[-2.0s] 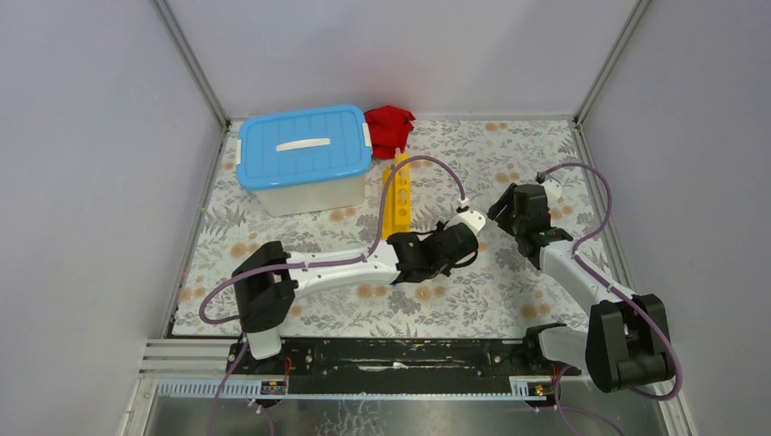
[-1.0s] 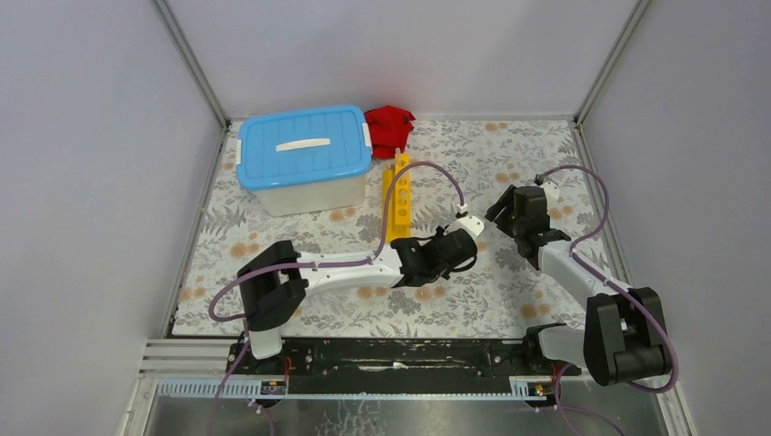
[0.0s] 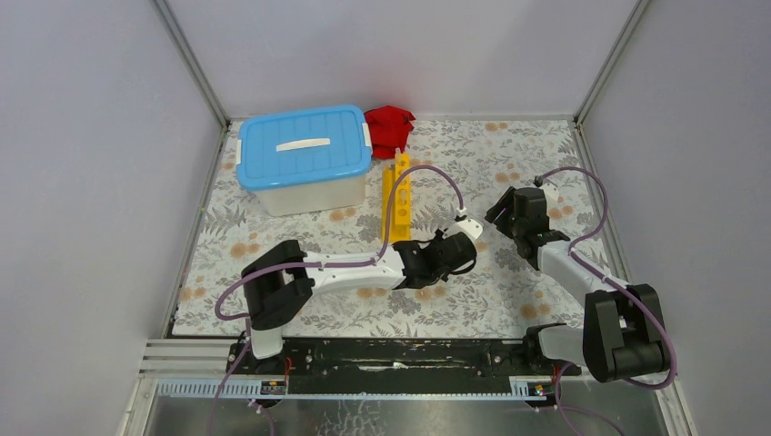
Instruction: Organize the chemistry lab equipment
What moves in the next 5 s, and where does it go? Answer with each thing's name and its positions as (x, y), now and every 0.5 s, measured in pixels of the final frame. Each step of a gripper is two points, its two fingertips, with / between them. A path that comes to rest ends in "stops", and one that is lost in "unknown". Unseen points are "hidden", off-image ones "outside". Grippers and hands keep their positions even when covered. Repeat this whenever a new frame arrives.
robot's left gripper: (439, 255)/(442, 258) (438, 256)/(441, 258) (434, 254)/(443, 260) (434, 253)/(444, 260) (437, 247)/(445, 252) (434, 240)/(442, 245) (409, 235)/(416, 237) (413, 239)/(417, 240) (416, 245)/(419, 246) stops
robot's right gripper: (490, 211)/(507, 223) (490, 213)/(507, 225) (490, 213)/(507, 225) (490, 213)/(507, 225) (490, 213)/(507, 225) (490, 213)/(507, 225) (498, 212)/(503, 215) (473, 229)/(473, 229) (456, 251)/(456, 251) (447, 259)/(447, 259) (444, 262)/(444, 262)

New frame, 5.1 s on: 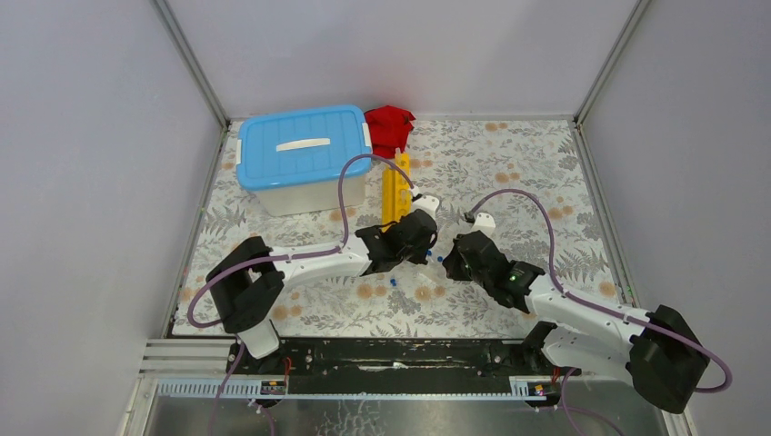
robot's left gripper: (423, 247)/(425, 247) (426, 249)/(427, 249) (431, 246)/(431, 246) (430, 245)/(431, 245) (418, 238)/(427, 241) (414, 255)/(415, 255) (423, 268)/(424, 269) (427, 267)/(428, 267) (430, 262)/(431, 262) (433, 258)/(434, 258) (431, 255)/(432, 255)

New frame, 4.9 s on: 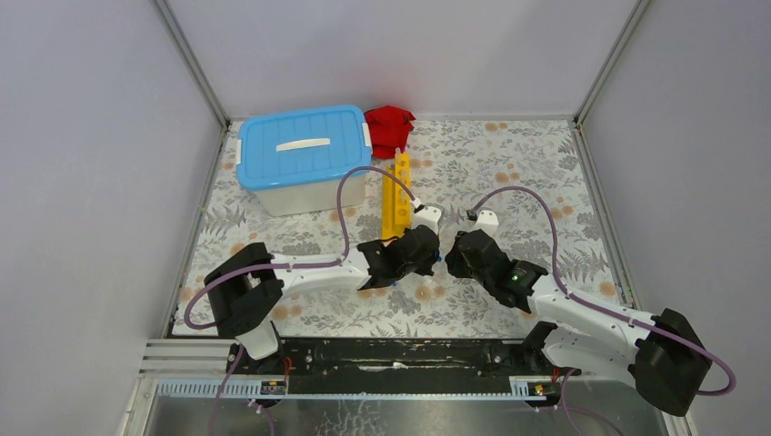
robot's left gripper: (432, 256)/(432, 256) (430, 253)/(430, 253) (429, 253)/(429, 253) (427, 250)/(427, 250) (423, 250)/(423, 250) (412, 250)/(412, 250) stops
robot's right gripper: (447, 257)/(450, 257) (446, 256)/(449, 257) (446, 256)/(449, 257) (445, 261)/(447, 261) (444, 268)/(448, 268) (434, 273)/(434, 273) (432, 264)/(432, 264) (433, 260)/(433, 260) stops

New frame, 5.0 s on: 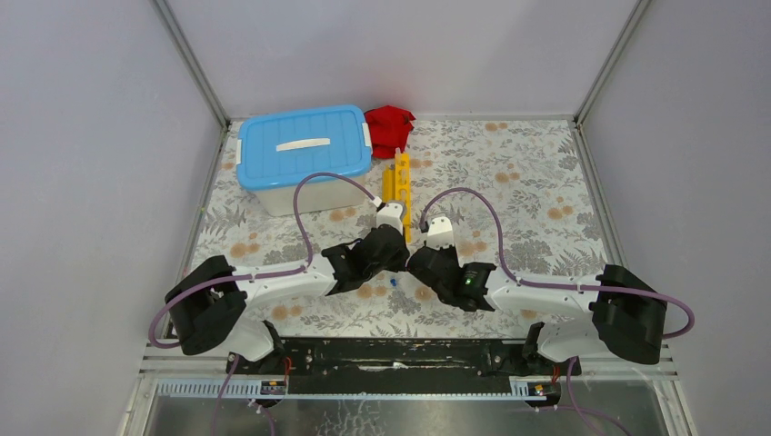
robot's left gripper: (407, 251)/(407, 252) (407, 251)/(408, 251) (407, 252)/(408, 252) (407, 252)/(408, 252) (408, 252)/(408, 252) (408, 253)/(408, 253) (407, 254)/(408, 254) (409, 252)/(409, 252) (409, 252)/(410, 252) (405, 253)/(410, 254) (387, 266)/(401, 267)
robot's right gripper: (437, 256)/(437, 256) (436, 254)/(436, 254) (435, 255)/(435, 255) (436, 258)/(436, 258) (444, 263)/(444, 263) (447, 263)/(447, 263) (447, 260)/(447, 260) (447, 259)/(447, 259) (447, 258)/(447, 258) (449, 257)/(457, 255) (458, 260)/(468, 258)

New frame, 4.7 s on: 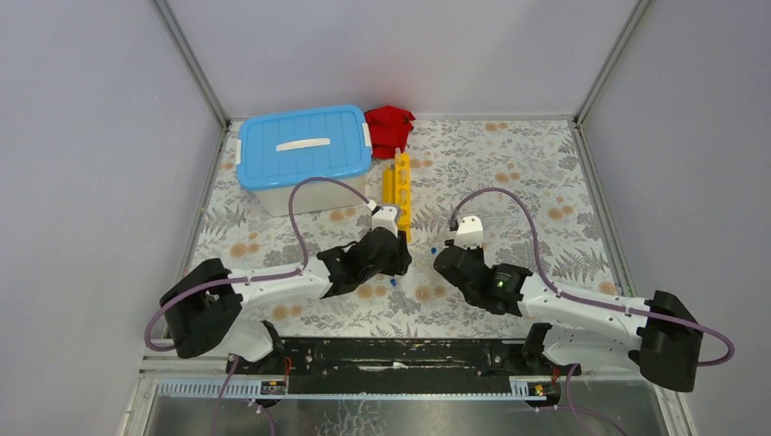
blue-capped test tube: (393, 279) hidden hidden hidden hidden hidden hidden (414, 276) hidden hidden hidden
robot's left gripper: (398, 255)/(410, 257) (382, 280)/(396, 279) (389, 285)/(404, 282) (390, 289)/(405, 286) (391, 293)/(404, 292) (393, 295)/(396, 295) (393, 290)/(395, 291) (402, 280)/(404, 281) (416, 286)/(418, 288) stops
robot's right gripper: (454, 259)/(464, 257) (458, 261)/(468, 259) (459, 264)/(469, 263) (457, 264)/(467, 262) (456, 264)/(467, 262) (457, 264)/(467, 262) (450, 265)/(461, 262) (426, 272)/(442, 266) (415, 276)/(430, 269) (413, 280)/(426, 275) (412, 284)/(423, 279)

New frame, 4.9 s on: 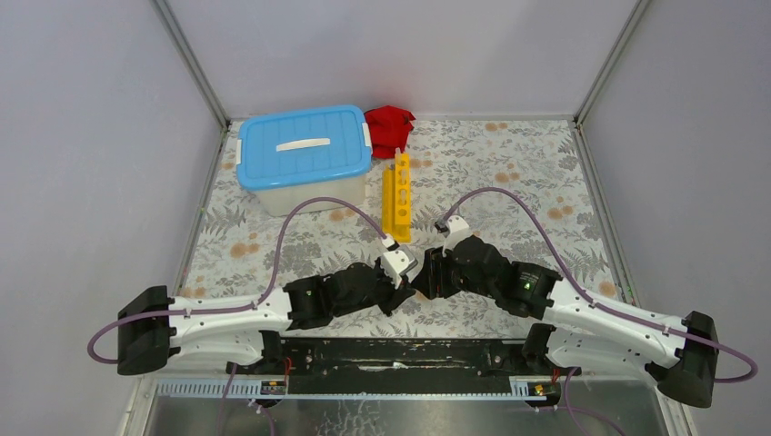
robot's left gripper: (414, 288)/(416, 290) (415, 290)/(416, 292) (413, 289)/(414, 291) (407, 282)/(417, 294) (388, 267)/(407, 280) (369, 258)/(393, 265) (369, 259)/(394, 266) (370, 255)/(395, 260) stops
robot's right gripper: (412, 283)/(424, 278) (413, 283)/(420, 280) (415, 281)/(417, 280) (413, 279)/(415, 278) (410, 261)/(412, 260) (432, 243)/(435, 242) (458, 236)/(461, 235) (465, 246)/(468, 245) (460, 252)/(463, 251) (452, 256)/(455, 255) (449, 257)/(452, 256)

